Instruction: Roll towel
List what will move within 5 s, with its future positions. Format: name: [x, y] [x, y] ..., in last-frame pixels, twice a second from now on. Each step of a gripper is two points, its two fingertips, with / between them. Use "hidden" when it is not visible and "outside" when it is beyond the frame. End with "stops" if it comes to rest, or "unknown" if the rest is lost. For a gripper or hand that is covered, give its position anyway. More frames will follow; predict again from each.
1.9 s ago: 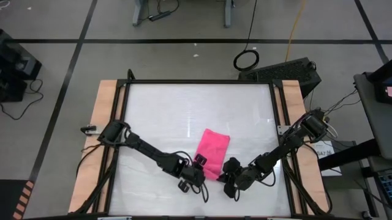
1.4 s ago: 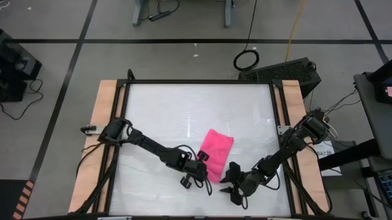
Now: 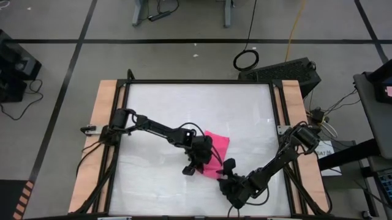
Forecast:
pink towel: [213, 155] [214, 156] [215, 156] [215, 156] [213, 156] [210, 156] [207, 155] [203, 154] [200, 152] [196, 152] [196, 155]
robot's left gripper: [203, 173]/[203, 173] [201, 171]/[200, 172] [201, 161]/[195, 169] [198, 165]/[191, 172] [198, 162]/[192, 168] [199, 163]/[196, 166] [189, 170]/[189, 170] [181, 162]/[181, 162] [180, 160]/[180, 160] [181, 165]/[181, 165] [183, 168]/[182, 168]
robot's right gripper: [217, 176]/[216, 169] [216, 172]/[216, 172] [217, 177]/[217, 177] [216, 177]/[216, 177] [215, 177]/[215, 177] [215, 179]/[215, 179] [215, 177]/[216, 177] [205, 164]/[205, 164] [199, 154]/[199, 154] [202, 172]/[203, 171] [204, 174]/[204, 174]

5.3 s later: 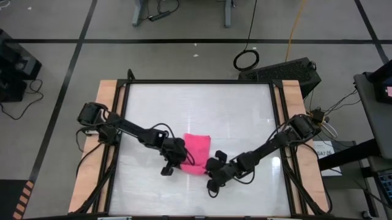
robot's left gripper: [182, 169]/[182, 169] [184, 170]/[183, 170] [183, 170]/[183, 170] [185, 169]/[185, 169] [186, 166]/[186, 167] [186, 167]/[185, 167] [185, 168]/[185, 169] [183, 158]/[180, 166] [184, 160]/[180, 168] [187, 164]/[183, 170] [187, 159]/[183, 165]
robot's right gripper: [204, 172]/[204, 172] [207, 175]/[209, 170] [215, 182]/[215, 175] [213, 177]/[212, 170] [211, 174]/[210, 167] [208, 171]/[207, 166] [207, 166]/[207, 165] [205, 171]/[205, 170] stops

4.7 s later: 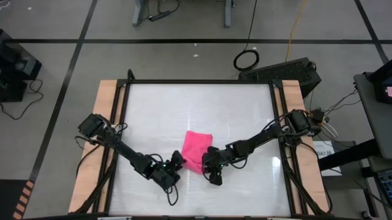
robot's left gripper: [187, 161]/[183, 167] [185, 161]/[182, 165] [182, 164]/[182, 165] [183, 166]/[183, 166] [185, 172]/[185, 172] stops
robot's right gripper: [203, 172]/[203, 172] [203, 171]/[203, 171] [203, 172]/[202, 168] [209, 176]/[206, 170] [209, 170]/[207, 166] [206, 167]/[206, 165] [206, 174]/[206, 174] [205, 169]/[205, 168] [204, 172]/[203, 167] [214, 181]/[210, 175] [212, 179]/[209, 176]

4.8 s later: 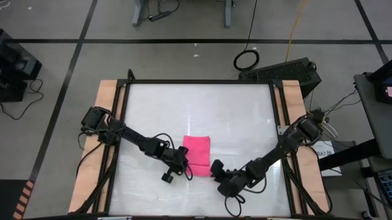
robot's right gripper: [214, 179]/[211, 176] [210, 177]/[206, 175] [207, 169]/[204, 167] [205, 165]/[202, 163] [202, 162]/[202, 162] [203, 170]/[203, 170] [204, 175]/[204, 175] [204, 176]/[204, 176] [206, 178]/[206, 178] [209, 185]/[208, 180] [211, 187]/[208, 176]

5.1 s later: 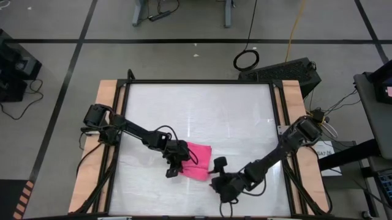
pink towel: [195, 161] [195, 161] [195, 161] [197, 161] [200, 164] [201, 169] [203, 173] [206, 177] [207, 174] [202, 159] [198, 153]
robot's left gripper: [182, 171]/[182, 172] [182, 172]/[182, 172] [182, 172]/[182, 173] [184, 168]/[184, 169] [183, 168]/[182, 169] [183, 175]/[182, 177] [184, 177]/[184, 178] [193, 171]/[188, 178] [203, 171]/[198, 178] [194, 156]/[191, 161] [190, 145]/[187, 150]
robot's right gripper: [210, 184]/[208, 174] [205, 180]/[205, 170] [204, 176]/[204, 170] [206, 179]/[206, 178] [206, 182]/[206, 182] [209, 187]/[209, 187] [213, 190]/[213, 190] [220, 192]/[220, 192] [220, 189]/[220, 188] [213, 174]/[213, 173] [209, 166]/[208, 162]

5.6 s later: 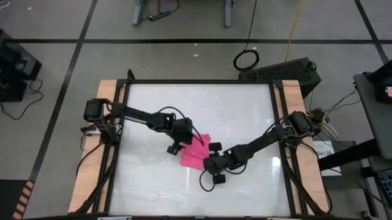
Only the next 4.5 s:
robot's left gripper: [189, 140]/[185, 149] [186, 150]/[181, 160] [186, 158]/[182, 168] [190, 156]/[186, 166] [188, 162]/[188, 163] [189, 164]/[189, 164] [190, 163]/[190, 164] [190, 162]/[190, 162] [189, 164]/[189, 164] [188, 161]/[185, 166]
robot's right gripper: [208, 166]/[208, 162] [207, 166]/[207, 162] [207, 166]/[206, 162] [205, 166]/[205, 163] [210, 169]/[209, 163] [210, 176]/[208, 167] [205, 174]/[202, 166] [208, 169]/[205, 161] [204, 165]/[204, 160] [203, 168]/[203, 167]

